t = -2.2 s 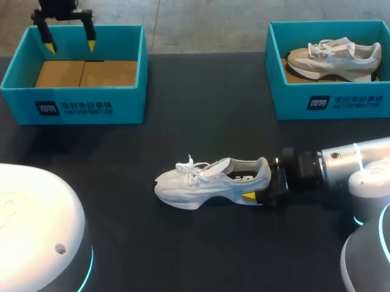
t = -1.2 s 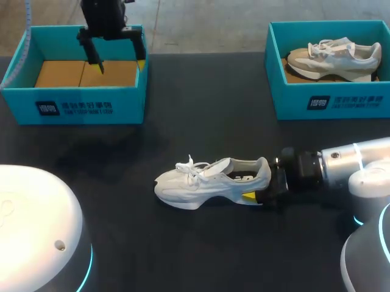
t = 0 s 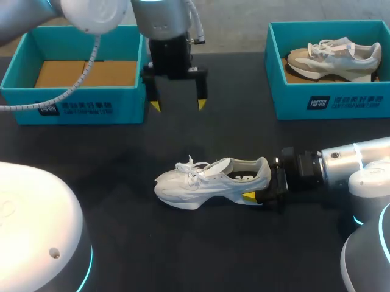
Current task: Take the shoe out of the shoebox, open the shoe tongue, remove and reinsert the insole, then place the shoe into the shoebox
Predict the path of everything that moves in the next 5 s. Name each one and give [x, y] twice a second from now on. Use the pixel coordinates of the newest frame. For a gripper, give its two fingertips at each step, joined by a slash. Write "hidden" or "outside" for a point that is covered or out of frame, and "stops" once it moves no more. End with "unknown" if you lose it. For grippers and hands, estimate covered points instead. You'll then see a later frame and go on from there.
robot's left gripper: [162, 108]/[198, 106] [168, 113]/[205, 110] [187, 132]/[224, 131] [198, 148]/[234, 151] [205, 155]/[239, 158] [206, 161]/[240, 164] [206, 164]/[239, 167] [214, 165]/[237, 167] [220, 164]/[229, 165] [222, 163]/[224, 163] [217, 163]/[218, 163]

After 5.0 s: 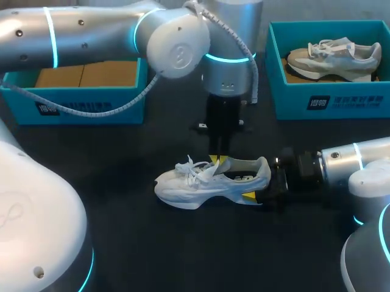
robot's left gripper: [217, 163]/[218, 163] [214, 163]/[216, 164] [208, 166]/[214, 166] [207, 157]/[223, 159] [211, 158]/[224, 161] [214, 162]/[216, 163] [212, 163]/[213, 163] [197, 164]/[199, 164] [186, 162]/[187, 162] [174, 169]/[175, 169] [165, 176]/[166, 176]

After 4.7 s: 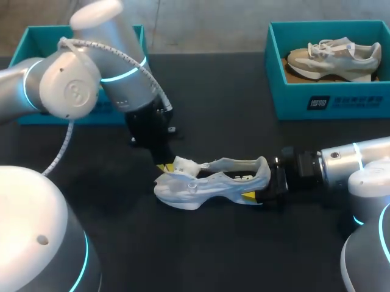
robot's left gripper: [170, 171]/[171, 170] [163, 180]/[165, 180] [160, 174]/[170, 173] [159, 148]/[176, 150] [179, 135]/[179, 135] [195, 130]/[196, 130] [203, 129]/[204, 130] [213, 143]/[213, 143] [214, 154]/[214, 155] [218, 164]/[218, 165] [219, 173]/[219, 174]

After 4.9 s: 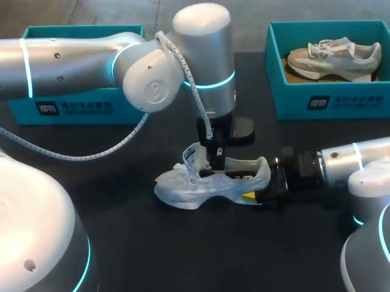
robot's left gripper: [220, 173]/[220, 174] [219, 174]/[219, 174] [220, 186]/[220, 186] [220, 193]/[220, 193] [218, 193]/[218, 195] [220, 188]/[219, 195] [221, 182]/[221, 189] [221, 182]/[221, 184] [221, 179]/[221, 181] [218, 173]/[217, 175] [216, 173]/[216, 175]

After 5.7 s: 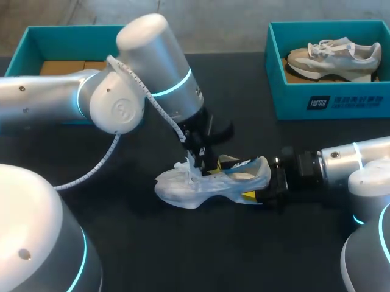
robot's left gripper: [217, 172]/[217, 173] [224, 167]/[224, 172] [227, 160]/[226, 171] [229, 164]/[228, 180] [237, 166]/[238, 183] [239, 164]/[241, 181] [242, 167]/[245, 183] [244, 167]/[247, 179] [247, 171]/[247, 172] [249, 170]/[249, 171] [246, 165]/[247, 166]

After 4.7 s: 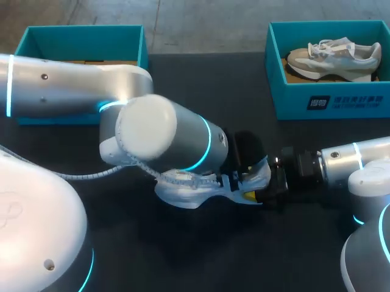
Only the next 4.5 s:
black and blue insole: [219, 174] [219, 174] [219, 174] [219, 174] [219, 174] [219, 174] [219, 174] [221, 173] [224, 170] [234, 163]
robot's left gripper: [247, 166]/[248, 167] [246, 164]/[247, 171] [245, 166]/[247, 175] [246, 164]/[249, 173] [245, 162]/[248, 171] [248, 164]/[249, 169] [247, 164]/[248, 168] [250, 165]/[251, 167] [254, 162]/[255, 164] [261, 152]/[262, 154]

